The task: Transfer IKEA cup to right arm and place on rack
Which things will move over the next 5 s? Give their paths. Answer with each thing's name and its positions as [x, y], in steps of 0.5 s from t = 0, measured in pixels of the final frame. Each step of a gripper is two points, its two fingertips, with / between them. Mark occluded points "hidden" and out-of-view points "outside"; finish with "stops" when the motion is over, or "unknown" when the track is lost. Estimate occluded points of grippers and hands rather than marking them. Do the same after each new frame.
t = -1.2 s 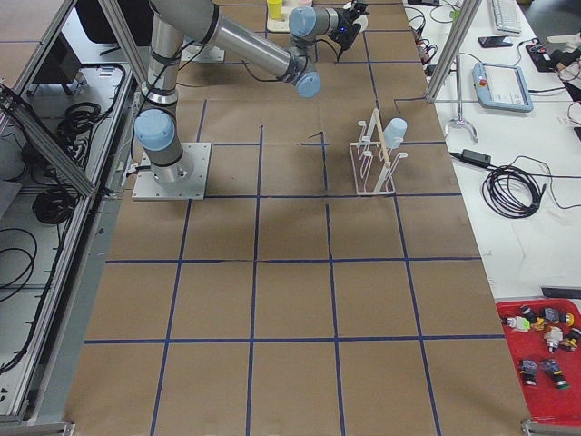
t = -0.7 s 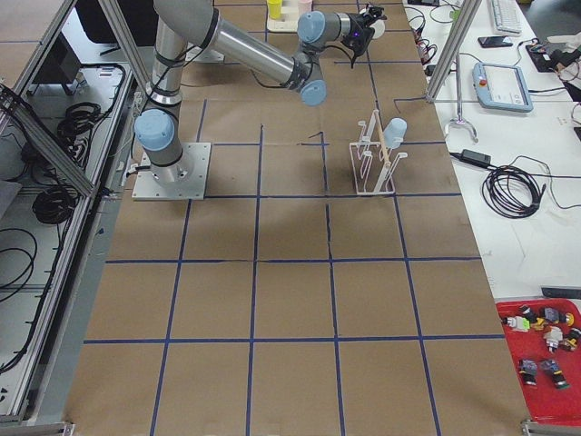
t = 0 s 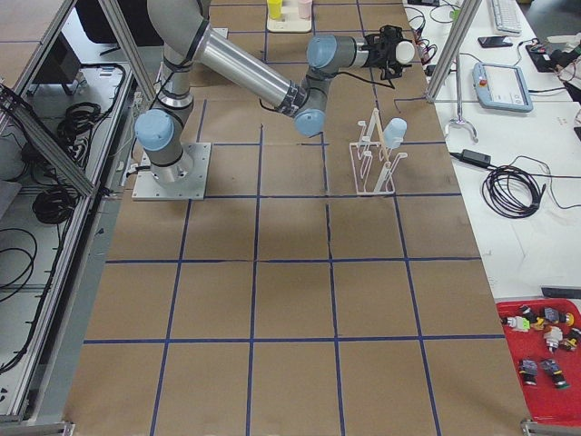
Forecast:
white cup: [404, 52] [412, 85] [420, 119] [420, 139] [413, 145] [406, 153] [400, 163] stops
robot's left gripper: outside outside/[356, 5] outside outside outside outside stops
robot's right gripper: [412, 45]/[412, 67] [420, 80]/[426, 97] [426, 114]/[435, 129] [427, 130]/[435, 145] [419, 136]/[426, 151] [414, 138]/[421, 153] [410, 137]/[419, 156] [408, 130]/[418, 153] [389, 113]/[396, 135] [354, 76]/[360, 96] [316, 56]/[318, 74]

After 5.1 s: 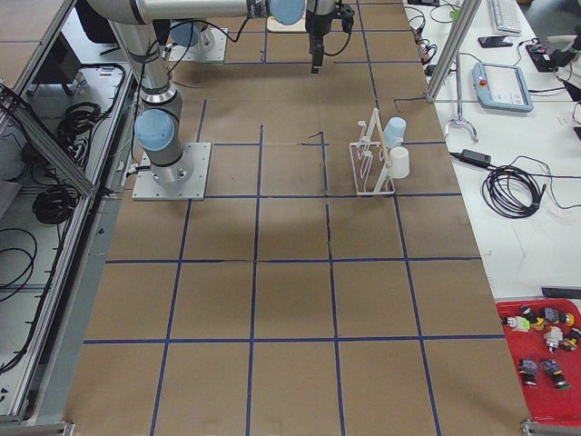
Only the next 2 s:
robot's right gripper: [312, 55]/[314, 73] [294, 54]/[295, 72] stops

